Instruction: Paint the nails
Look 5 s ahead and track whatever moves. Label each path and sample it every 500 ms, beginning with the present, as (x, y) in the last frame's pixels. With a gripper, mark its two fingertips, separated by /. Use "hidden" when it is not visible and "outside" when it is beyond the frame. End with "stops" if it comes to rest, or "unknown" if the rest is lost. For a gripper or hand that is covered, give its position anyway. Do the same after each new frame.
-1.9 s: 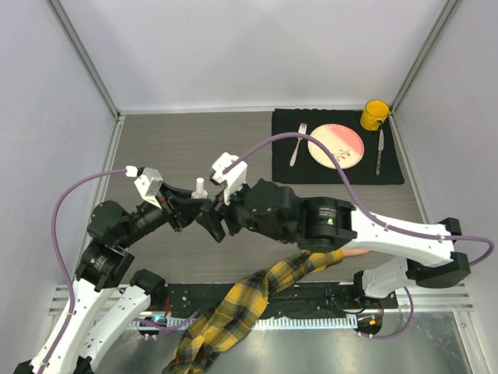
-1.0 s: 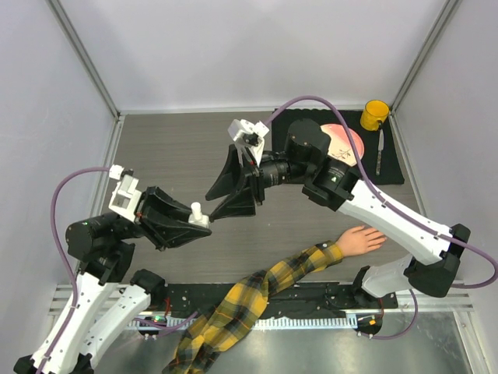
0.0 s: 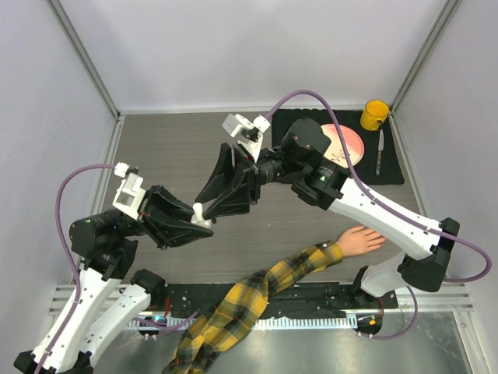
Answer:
nail polish bottle with white cap: (200, 217) (201, 217) (189, 187) hidden hidden (205, 212) (202, 215) (200, 216) (198, 207) (195, 188) hidden
robot's left gripper: (214, 220)/(212, 229) (215, 220)/(212, 228) (208, 195)/(209, 203) (202, 171)/(208, 175) (196, 183)/(201, 187) (216, 211)/(217, 218) (215, 219)/(213, 227) (214, 219)/(212, 228) (215, 219)/(213, 228) (205, 180)/(208, 186) (201, 167)/(206, 172)
robot's right gripper: (203, 215)/(196, 202) (200, 218)/(195, 210) (187, 194)/(187, 192) (195, 169)/(198, 168) (181, 206)/(202, 190) (224, 210)/(228, 192) (204, 217)/(202, 199) (200, 217)/(196, 204) (194, 213)/(193, 211) (184, 179)/(185, 176) (190, 166)/(195, 165)

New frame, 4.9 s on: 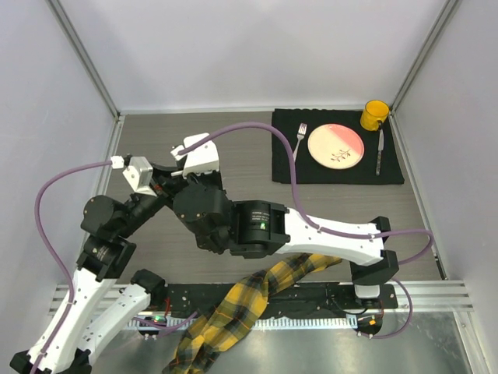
nail polish bottle with white cap: hidden hidden (203, 218) (201, 224) (201, 226) (202, 225) (202, 219) (201, 205) (200, 184) (203, 180) (206, 191)
robot's left gripper: (201, 166)/(206, 171) (198, 179)/(203, 184) (217, 212)/(217, 221) (214, 227)/(211, 236) (215, 228)/(212, 238) (216, 228)/(212, 237) (217, 226)/(214, 235) (216, 208)/(216, 217) (207, 164)/(212, 170) (207, 170)/(212, 175) (217, 198)/(219, 206)
robot's right gripper: (190, 165)/(195, 164) (169, 209)/(198, 186) (233, 224)/(238, 194) (210, 223)/(208, 205) (210, 216)/(204, 196) (204, 221)/(197, 206) (201, 222)/(195, 210) (197, 205)/(196, 204) (197, 163)/(200, 162) (186, 177)/(208, 165) (221, 232)/(229, 197)

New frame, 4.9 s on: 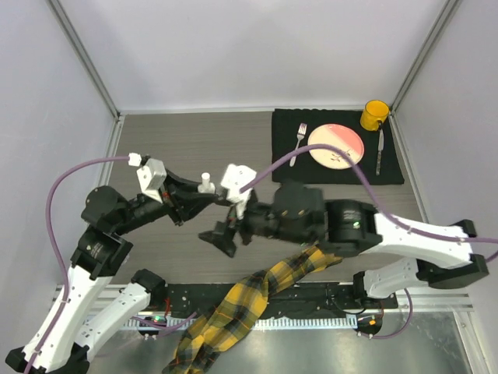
nail polish bottle with white cap: (206, 185) (204, 212) (203, 223) (202, 224) (203, 223) (200, 202) hidden hidden (211, 206) (208, 219) (206, 227)
robot's left gripper: (214, 188)/(217, 195) (222, 217)/(220, 226) (218, 227)/(214, 236) (218, 228)/(214, 237) (218, 227)/(214, 237) (216, 208)/(216, 217) (199, 174)/(204, 181) (201, 175)/(206, 181) (210, 187)/(214, 193) (219, 223)/(218, 232) (218, 229)/(217, 238)
robot's right gripper: (200, 232)/(214, 200) (231, 228)/(229, 193) (211, 227)/(205, 204) (205, 223)/(198, 205) (203, 225)/(197, 214) (201, 205)/(200, 204) (186, 178)/(189, 176) (187, 182)/(195, 177) (214, 210)/(229, 188) (221, 222)/(225, 194) (204, 217)/(205, 199)

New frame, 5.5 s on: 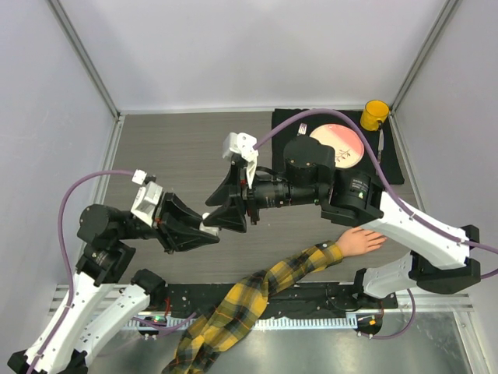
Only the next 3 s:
nail polish bottle with white cap: (209, 225) (209, 224) (231, 205) hidden hidden hidden (261, 187)
robot's left gripper: (220, 228)/(219, 236) (220, 227)/(219, 236) (190, 197)/(205, 226) (146, 204)/(171, 224) (141, 211)/(164, 230) stops
robot's right gripper: (203, 221)/(206, 203) (201, 219)/(202, 214) (221, 197)/(223, 194) (257, 179)/(261, 178) (261, 179)/(264, 178) (258, 180)/(261, 179) (246, 164)/(269, 159)

